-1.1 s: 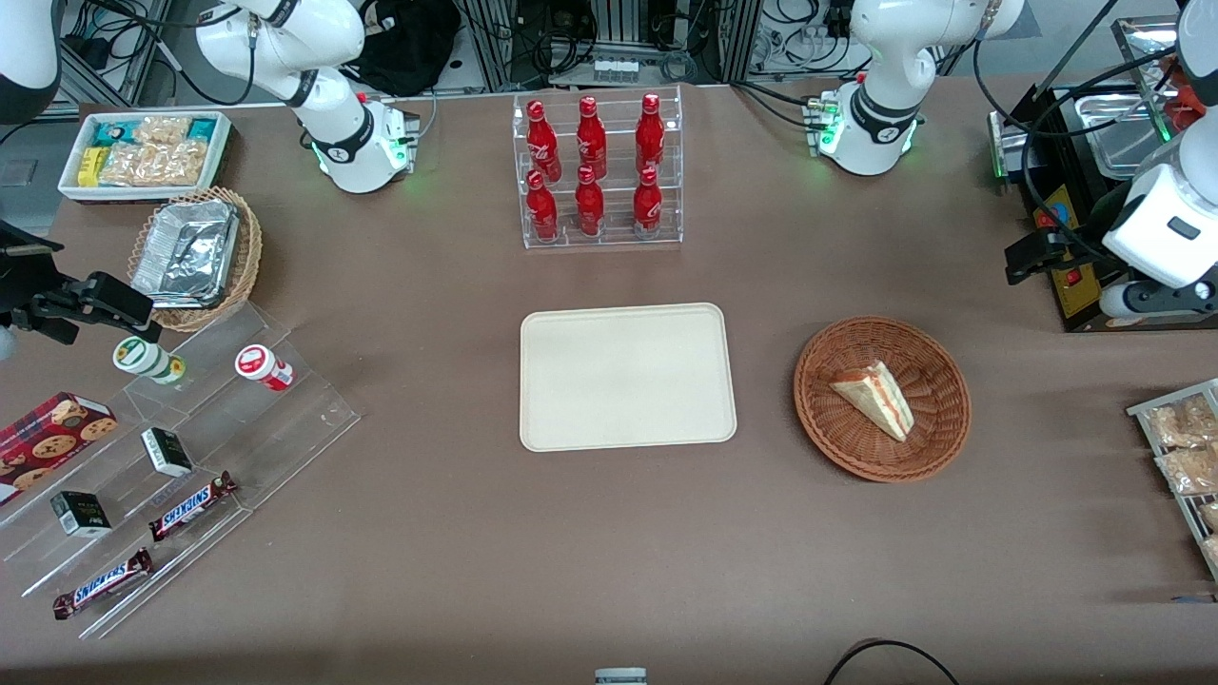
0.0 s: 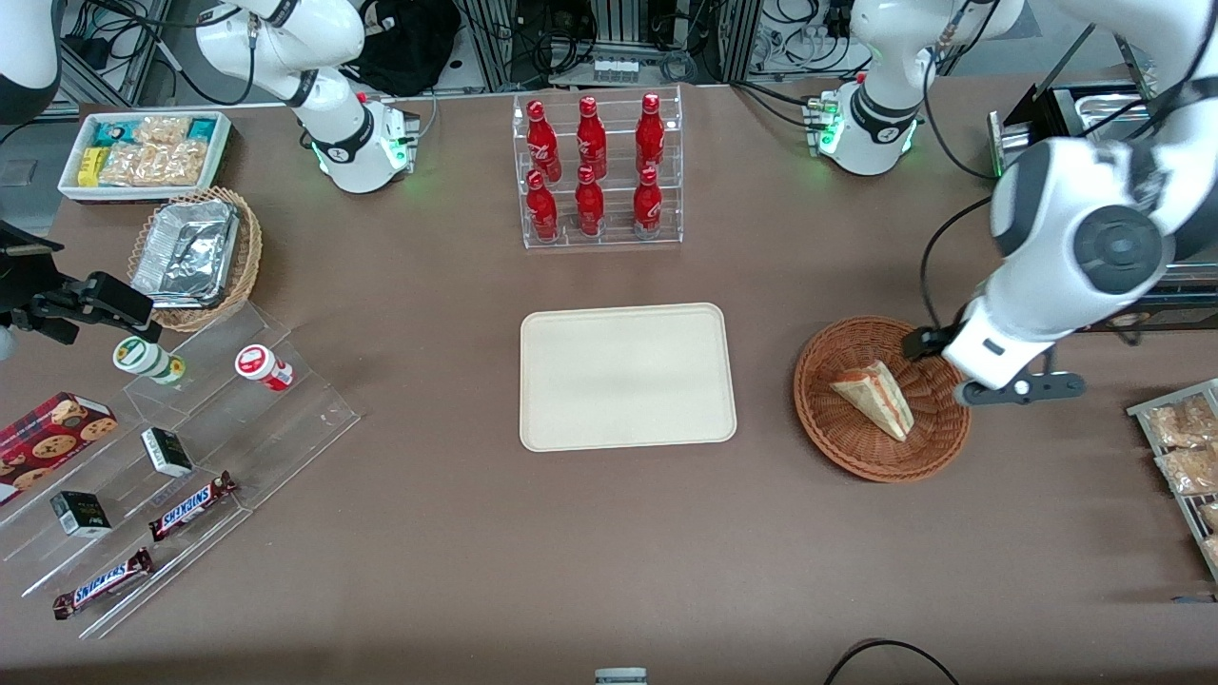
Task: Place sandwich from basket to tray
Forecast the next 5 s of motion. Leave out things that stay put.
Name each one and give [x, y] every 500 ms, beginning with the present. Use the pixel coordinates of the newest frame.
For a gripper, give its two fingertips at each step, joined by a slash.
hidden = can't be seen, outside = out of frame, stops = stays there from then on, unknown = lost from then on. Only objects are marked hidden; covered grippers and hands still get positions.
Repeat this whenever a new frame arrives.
triangular sandwich: [875, 398] [875, 398] [875, 398] [875, 398] [874, 398] [833, 395] [690, 386] [638, 382] [621, 376] stops
gripper: [916, 356]/[982, 349] [878, 388]/[920, 358] [860, 390]/[897, 357] [852, 390]/[875, 369] [887, 384]/[894, 378] [802, 360]/[810, 356] [669, 343]/[677, 341] [629, 343]/[637, 343] [618, 344]/[627, 344] [595, 347]/[637, 347] [637, 330]/[697, 317]

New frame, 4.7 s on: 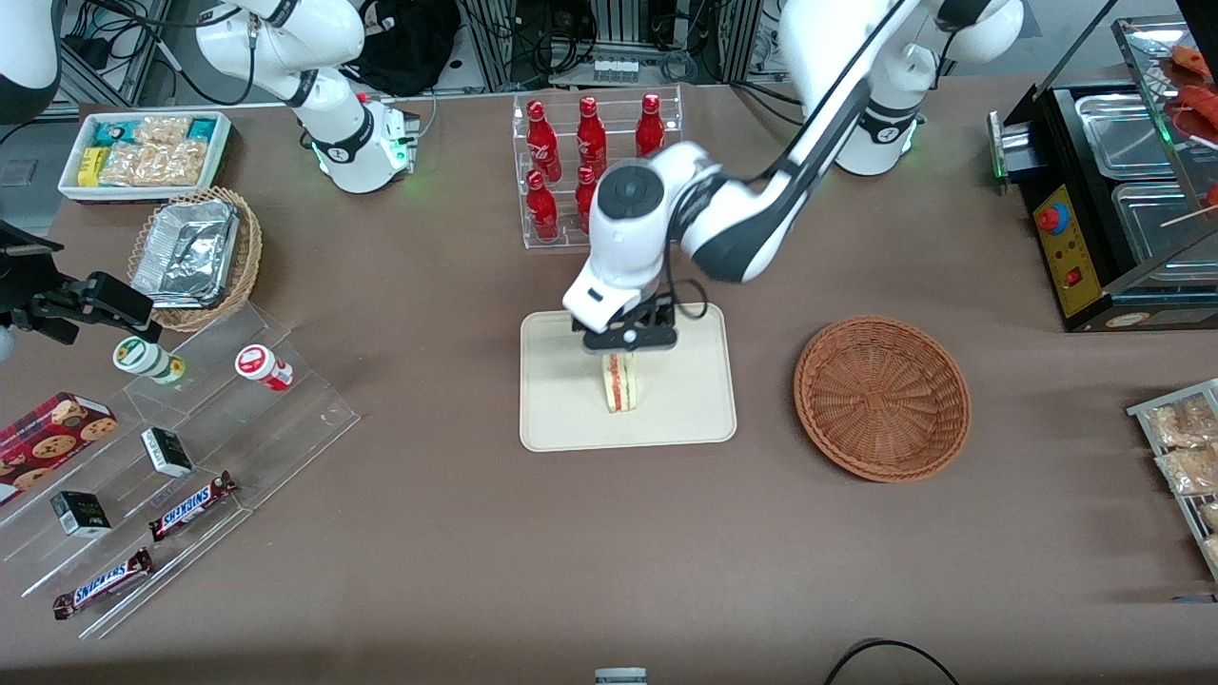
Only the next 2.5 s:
gripper: [594, 338]/[649, 334] [703, 328]/[766, 306] [861, 306]/[927, 276] [981, 269]/[1058, 252] [980, 255]/[1059, 249] [1010, 253]/[1092, 252]

